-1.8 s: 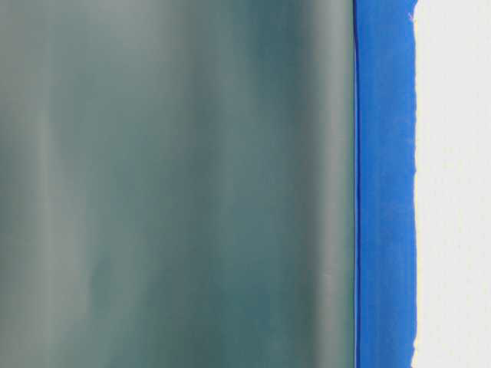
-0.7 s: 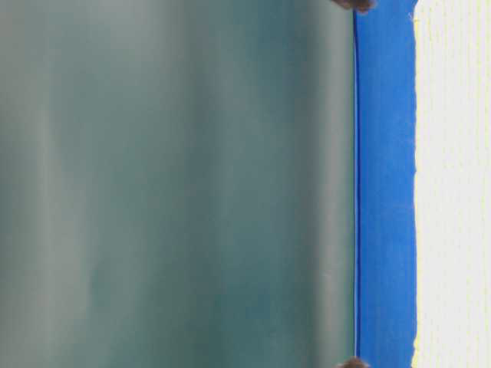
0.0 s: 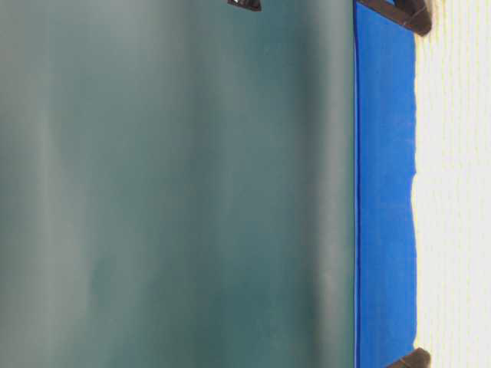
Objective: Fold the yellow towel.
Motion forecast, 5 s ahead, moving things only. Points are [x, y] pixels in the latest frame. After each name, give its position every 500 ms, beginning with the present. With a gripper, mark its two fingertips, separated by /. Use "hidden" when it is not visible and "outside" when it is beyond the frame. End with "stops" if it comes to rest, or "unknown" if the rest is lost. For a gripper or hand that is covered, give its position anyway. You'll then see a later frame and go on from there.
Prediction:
yellow striped towel: [453, 184] [446, 184] [439, 184] [437, 182] [453, 173] [469, 164] [482, 158] [483, 161] stops
left gripper: [420, 350]/[429, 356] [401, 348]/[411, 354] [383, 346]/[393, 353] [368, 345]/[378, 352] outside outside outside outside outside outside outside
right gripper: [422, 35]/[430, 28] [404, 34]/[413, 27] [386, 33]/[395, 26] [372, 32]/[381, 25] outside outside outside outside outside outside outside

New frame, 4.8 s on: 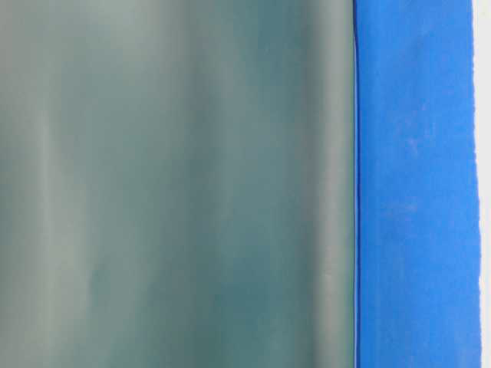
yellow striped towel: [483, 165] [483, 165] [480, 155] [459, 149] [421, 185] [400, 206] [393, 140] [393, 70] [402, 91] [428, 138] [427, 147]
left gripper: outside outside outside outside outside [311, 303]/[323, 311] [317, 159]/[329, 167] [333, 10]/[347, 18] [386, 39]/[402, 48] [412, 109]/[429, 122] [437, 139]/[455, 152]
right gripper: outside outside outside outside outside [310, 81]/[317, 74] [301, 106]/[308, 101] [292, 135]/[300, 129] [297, 136]/[304, 131] [303, 163]/[312, 157] [312, 172]/[321, 165]

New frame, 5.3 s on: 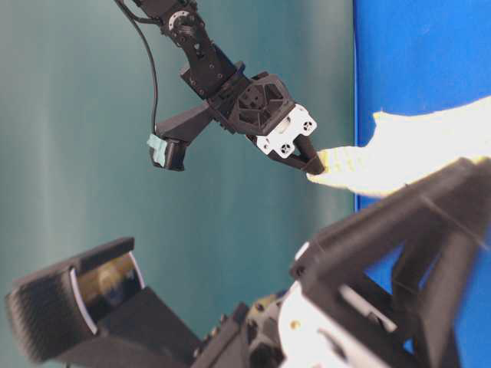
yellow striped towel: [422, 153] [431, 175] [435, 186] [435, 186] [435, 186] [435, 186] [435, 186] [434, 188] [429, 189] [417, 186] [419, 184]
left gripper: [465, 160]/[489, 168] [443, 176]/[474, 185] [367, 203]/[385, 212] [338, 215]/[353, 222] [308, 226]/[320, 232] [321, 216]/[329, 220] [369, 207]/[377, 212] [373, 217]/[380, 221] [359, 220]/[366, 224] [336, 221]/[343, 224] [349, 231]/[358, 236]
right gripper: [315, 174]/[324, 169] [319, 182]/[328, 177] [322, 165]/[330, 160] [316, 134]/[324, 129] [309, 103]/[318, 98] [334, 127]/[342, 122] [373, 140]/[381, 135] [378, 146]/[384, 141] [369, 150]/[376, 145] [340, 151]/[346, 145] [351, 141]/[360, 135]

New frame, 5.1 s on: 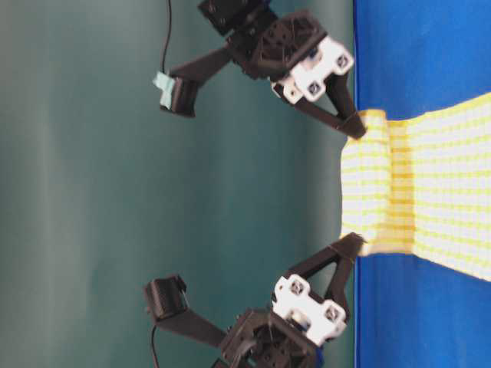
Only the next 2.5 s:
yellow striped towel: [420, 184] [440, 182] [453, 182] [457, 187] stops
left gripper: [354, 234]/[363, 239] [417, 255]/[430, 263] [447, 265]/[462, 275] [474, 275]/[482, 284] [488, 279]/[489, 289] [448, 284]/[469, 302]
right gripper: [357, 139]/[365, 132] [397, 127]/[407, 117] [427, 120]/[439, 109] [461, 119]/[473, 106] [478, 117]/[489, 104] [451, 113]/[479, 100]

